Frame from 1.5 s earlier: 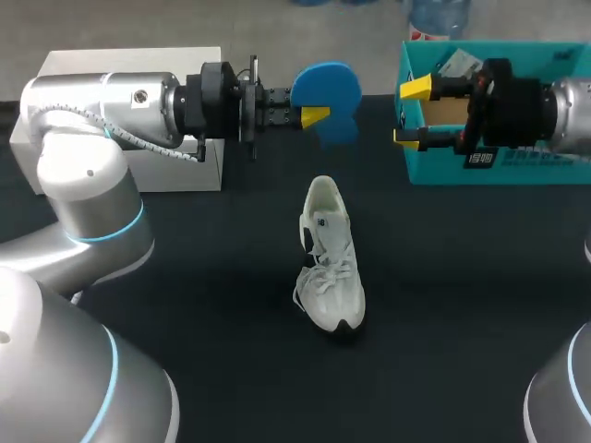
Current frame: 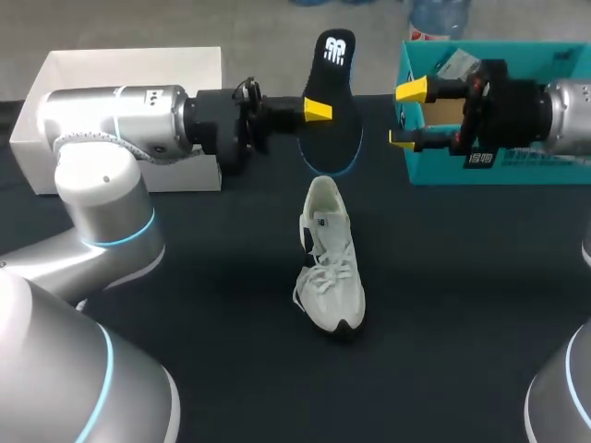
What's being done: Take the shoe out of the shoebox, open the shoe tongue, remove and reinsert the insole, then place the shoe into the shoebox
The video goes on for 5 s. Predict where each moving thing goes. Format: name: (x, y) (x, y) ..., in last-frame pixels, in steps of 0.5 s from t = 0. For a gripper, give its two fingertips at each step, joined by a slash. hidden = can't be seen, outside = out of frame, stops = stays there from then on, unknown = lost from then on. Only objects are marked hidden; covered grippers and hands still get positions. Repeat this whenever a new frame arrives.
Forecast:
black and blue insole: (331, 108) (339, 107) (348, 105) (349, 103) (347, 101) (349, 102) (351, 98) (351, 92) (352, 85) (347, 75) (336, 66)
robot's left gripper: (332, 115)/(332, 118) (340, 113)/(340, 116) (350, 111)/(350, 114) (351, 108)/(351, 111) (348, 107)/(348, 109) (347, 105)/(347, 116) (326, 95)/(324, 133) (283, 96)/(278, 130) (242, 100)/(232, 130) (221, 94)/(212, 118) (216, 87)/(205, 111)
robot's right gripper: (394, 98)/(389, 135) (374, 95)/(374, 125) (362, 99)/(362, 118) (354, 101)/(354, 118) (352, 106)/(353, 117) (352, 111)/(352, 113) (359, 111)/(359, 113) (360, 102)/(360, 103) (358, 98)/(358, 99) (354, 88)/(354, 90) (340, 76)/(340, 77)

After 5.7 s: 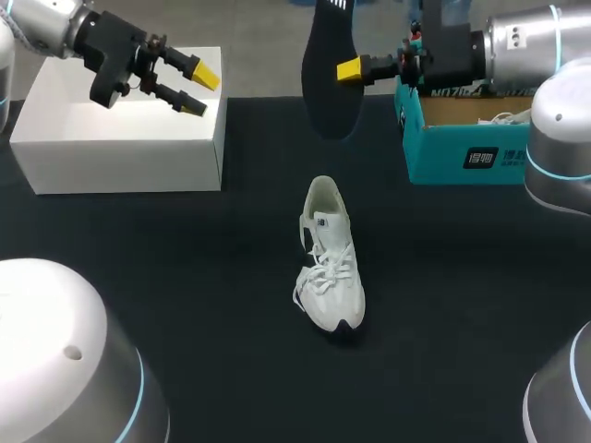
black and blue insole: (332, 64) (333, 69) (333, 75) (328, 90) (320, 110) (322, 115) (331, 124) (337, 144) (339, 140) (335, 130) (338, 148)
robot's right gripper: (337, 75)/(338, 76) (341, 91)/(342, 91) (338, 99)/(339, 99) (329, 110)/(330, 109) (322, 134)/(323, 134) (328, 140)/(329, 140) (336, 148)/(336, 147) (342, 167)/(342, 167) (343, 163)/(344, 163) (340, 156)/(341, 156) (343, 171)/(344, 171)

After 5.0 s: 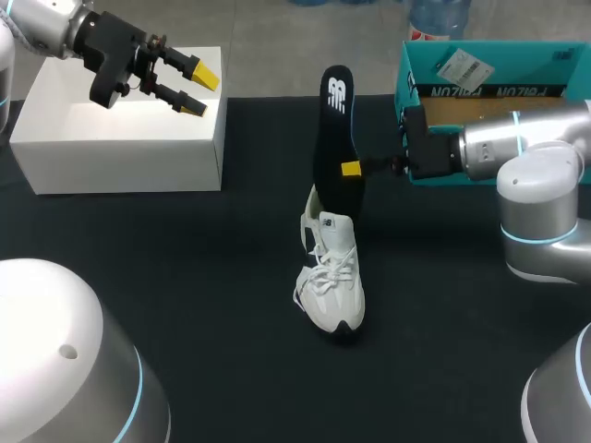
black and blue insole: (338, 148) (328, 127) (314, 147) (318, 144) (320, 154) (321, 167) (322, 179) (323, 183) (324, 188) (324, 199) (325, 204)
robot's right gripper: (343, 171)/(344, 171) (332, 153)/(332, 153) (319, 170)/(319, 170) (322, 169)/(322, 169) (332, 168)/(333, 167) (326, 185)/(326, 185) (326, 203)/(327, 202) (325, 202)/(328, 197) (329, 182)/(330, 180) (324, 199)/(325, 199) (322, 194)/(324, 190)

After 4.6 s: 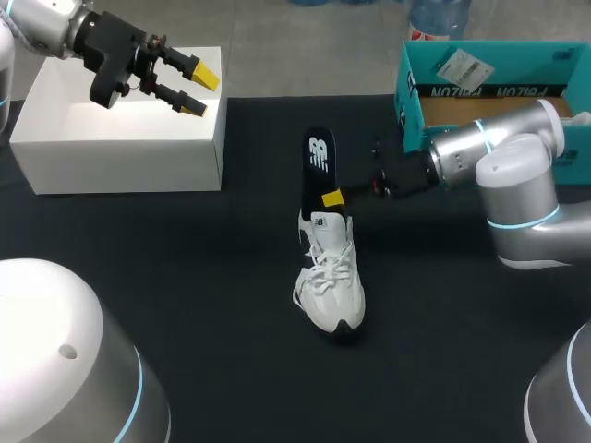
black and blue insole: (323, 203) (326, 204) (324, 211) (323, 218) (322, 226) (323, 239) (325, 251) stops
robot's right gripper: (324, 202)/(324, 202) (322, 187)/(325, 182) (320, 182)/(320, 182) (317, 204)/(317, 204) (319, 176)/(320, 173) (318, 192)/(318, 192) (319, 210)/(319, 210) (320, 195)/(322, 192) (318, 202)/(318, 202) (318, 204)/(319, 203) (314, 192)/(320, 182)

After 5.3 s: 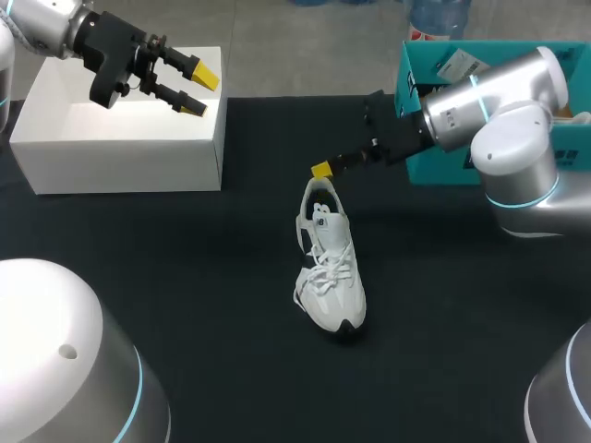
robot's right gripper: (314, 176)/(326, 170) (321, 173)/(328, 172) (324, 171)/(324, 171) (325, 184)/(325, 184) (326, 188)/(326, 188) (325, 194)/(325, 194) (321, 221)/(321, 221) (323, 230)/(323, 230) (319, 223)/(319, 223) (323, 220)/(323, 220) (319, 228)/(319, 228)

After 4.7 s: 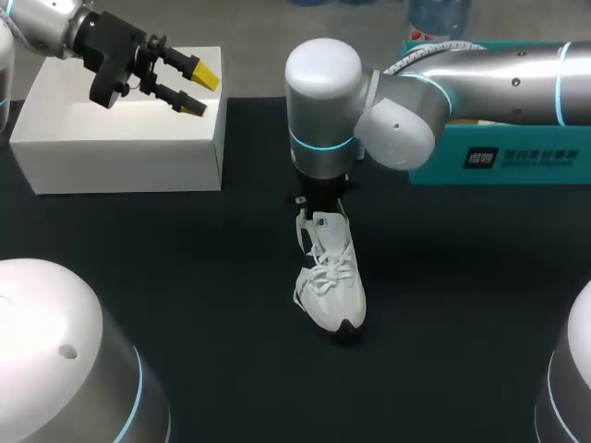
robot's right gripper: (321, 225)/(321, 225) (319, 225)/(319, 225) (328, 214)/(328, 214) (324, 223)/(324, 223) (329, 225)/(329, 225) (328, 235)/(328, 235) (326, 227)/(326, 227) (323, 220)/(323, 220) (324, 221)/(324, 221) (327, 224)/(327, 224) (321, 229)/(321, 229)

